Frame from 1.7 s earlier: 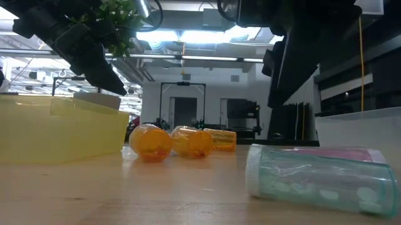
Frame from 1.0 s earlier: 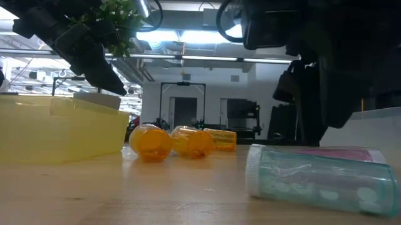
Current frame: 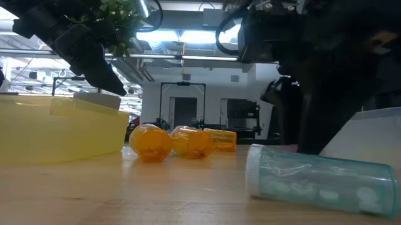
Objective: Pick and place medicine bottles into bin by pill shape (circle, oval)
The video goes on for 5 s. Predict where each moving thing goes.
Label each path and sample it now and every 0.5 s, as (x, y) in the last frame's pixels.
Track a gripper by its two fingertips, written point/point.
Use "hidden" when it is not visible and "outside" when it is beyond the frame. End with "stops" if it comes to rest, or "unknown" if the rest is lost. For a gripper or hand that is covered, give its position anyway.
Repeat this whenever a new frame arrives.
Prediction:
pink pill bottle: (296, 161) (288, 159) (280, 156) (301, 141) (342, 116) (374, 97) (370, 98) (357, 107) (353, 147) stops
robot's right gripper: (302, 162)/(286, 161) (283, 161)/(276, 154) (282, 172)/(277, 165) (268, 128)/(268, 125) (325, 91)/(327, 86) (388, 105)/(391, 98) (375, 107)/(379, 99) (368, 107)/(372, 100) (354, 108)/(364, 95) (322, 98)/(332, 84) (306, 53)/(281, 84)

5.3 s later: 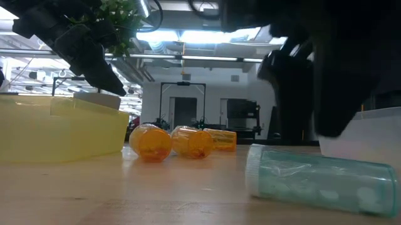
teal pill bottle: (321, 181) (321, 181) (290, 172) (276, 168) (276, 168) (277, 168) (282, 169) (285, 147) (286, 112) (323, 80) (364, 88)
robot's left gripper: (124, 94)/(121, 88) (124, 94)/(121, 88) (123, 94)/(121, 89) (123, 94)/(121, 89) (123, 95)/(121, 89) (123, 94)/(121, 89) (120, 98)/(118, 93) (129, 90)/(127, 84) (136, 81)/(135, 72) stops
robot's right gripper: (324, 136)/(289, 144) (323, 174)/(281, 176) (296, 176)/(273, 158) (307, 147)/(273, 136) (332, 152)/(254, 135) (319, 169)/(241, 153) (317, 189)/(242, 171) (300, 184)/(267, 176) (289, 134)/(280, 127) (311, 80)/(311, 75) (374, 99)/(376, 95)

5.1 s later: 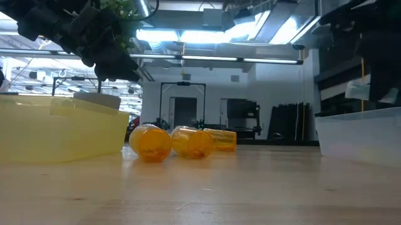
teal pill bottle: (372, 91) (377, 141) (378, 151) stops
orange pill bottle: (217, 140) (217, 140) (217, 140) (217, 140) (217, 140) (217, 140) (217, 139) (212, 140) (205, 127) (164, 75) (99, 35)
robot's right gripper: (375, 101)/(377, 98) (369, 105)/(373, 101) (328, 99)/(340, 95) (244, 76)/(256, 80) (229, 88)/(240, 91) (224, 105)/(233, 107) (218, 133)/(222, 129) (216, 152)/(219, 147) (213, 143)/(217, 141) (162, 66)/(165, 75) (101, 17)/(111, 34)

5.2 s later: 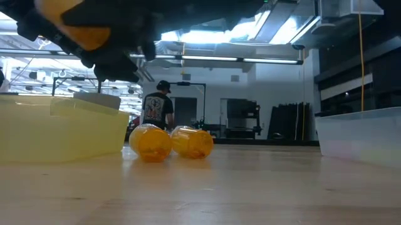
orange pill bottle: (73, 19) (58, 29) hidden hidden hidden hidden hidden hidden hidden hidden hidden
robot's right gripper: (66, 21)/(79, 39) (49, 35)/(65, 50) (50, 35)/(71, 53) (52, 41)/(82, 64) (115, 61)/(139, 76) (189, 91)/(213, 92) (180, 122)/(206, 125) (196, 150)/(220, 148) (183, 143)/(203, 140) (186, 145)/(202, 143) (189, 141)/(200, 139)

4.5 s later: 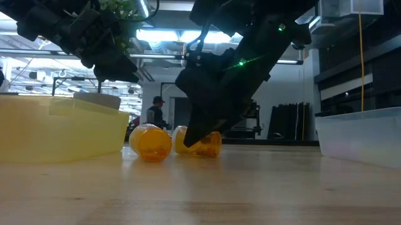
orange pill bottle: (197, 142) (195, 137) (122, 51) (103, 40) (72, 39) (44, 49) (46, 59) (46, 74) hidden hidden hidden
robot's left gripper: (137, 80)/(135, 72) (137, 80)/(135, 72) (137, 80)/(136, 72) (137, 80)/(137, 73) (137, 80)/(137, 72) (137, 80)/(137, 73) (137, 80)/(136, 73) (137, 80)/(136, 73) (137, 80)/(136, 73) (135, 72)/(132, 65) (109, 53)/(101, 42)
robot's right gripper: (186, 145)/(202, 143) (189, 141)/(200, 139) (121, 55)/(134, 65) (90, 32)/(102, 48) (71, 26)/(84, 43) (35, 41)/(54, 56) (37, 48)/(58, 62) (37, 48)/(62, 65) (34, 39)/(66, 64) outside/(92, 22) outside/(102, 21)

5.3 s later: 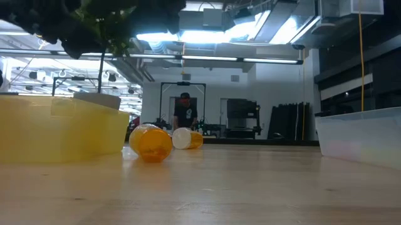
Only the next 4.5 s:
robot's left gripper: (105, 51)/(97, 40) (102, 52)/(93, 42) (104, 63)/(96, 55) (102, 67)/(90, 58) stops
robot's right gripper: (89, 12)/(111, 34) (103, 33)/(124, 52) (116, 46)/(136, 60) (167, 66)/(183, 68) (182, 80)/(195, 78) (200, 100)/(207, 97) (219, 85)/(224, 84) (215, 70)/(216, 77) (221, 77)/(225, 83) (196, 55)/(203, 67)

